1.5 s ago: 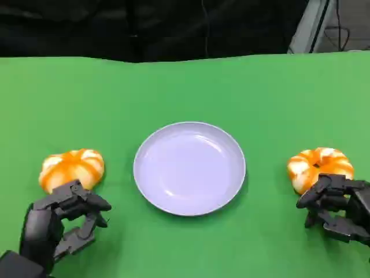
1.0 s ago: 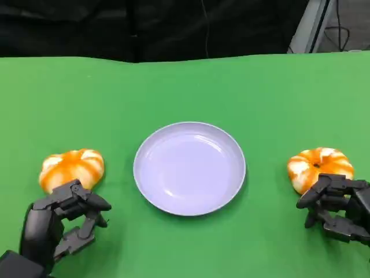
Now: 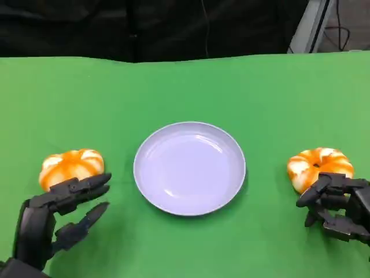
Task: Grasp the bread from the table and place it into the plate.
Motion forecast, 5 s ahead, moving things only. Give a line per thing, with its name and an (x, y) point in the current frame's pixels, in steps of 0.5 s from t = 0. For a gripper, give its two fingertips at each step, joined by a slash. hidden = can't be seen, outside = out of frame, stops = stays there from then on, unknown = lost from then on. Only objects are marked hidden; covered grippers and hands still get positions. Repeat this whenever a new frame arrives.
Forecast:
left gripper: (108, 203)/(110, 175) (100, 209)/(98, 168) (93, 214)/(86, 160) (84, 212)/(75, 153) (80, 199)/(68, 135) (83, 198)/(70, 133) (86, 199)/(74, 135) (91, 203)/(79, 140) (92, 205)/(81, 143) (89, 201)/(78, 141) (86, 203)/(76, 143)

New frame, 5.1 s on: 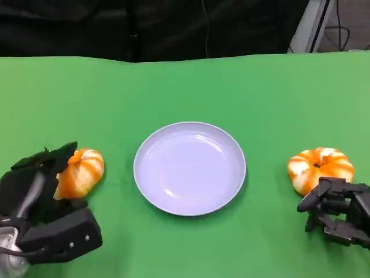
round orange-striped bread: (72, 174) (72, 174) (72, 174) (72, 173) (72, 172) (73, 170) (72, 168) (74, 164) (90, 147) (111, 135) (134, 133)
left gripper: (86, 203)/(76, 144) (86, 203)/(78, 145) (87, 203)/(79, 147) (83, 201)/(81, 150) (80, 200)/(83, 152) (79, 197)/(85, 154) (80, 192)/(84, 156) (84, 188)/(85, 153) (99, 173)/(100, 137) (118, 163)/(121, 126) (140, 162)/(144, 124)

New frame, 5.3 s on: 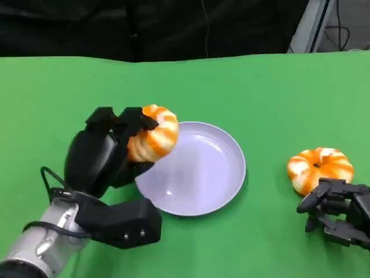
round orange-striped bread: (148, 134) (167, 145) (179, 150) (188, 154) (190, 160) (192, 166) (194, 167) (198, 168) (197, 170) stops
left gripper: (153, 163)/(157, 125) (172, 174)/(177, 137) (183, 178)/(189, 141) (190, 180)/(197, 144) (191, 185)/(199, 149) (189, 190)/(203, 153) (190, 191)/(202, 151) (192, 192)/(197, 141) (191, 189)/(193, 131) (185, 187)/(184, 125) (170, 187)/(167, 125)

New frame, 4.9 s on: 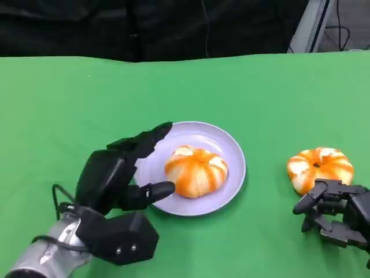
left gripper: (174, 186)/(171, 124) (155, 190)/(149, 130) (136, 193)/(127, 136) (117, 197)/(105, 144) (105, 200)/(91, 152) (102, 199)/(89, 157) (102, 197)/(89, 162) (102, 194)/(89, 167) (101, 201)/(90, 176) (99, 211)/(92, 186) (98, 219)/(94, 194)

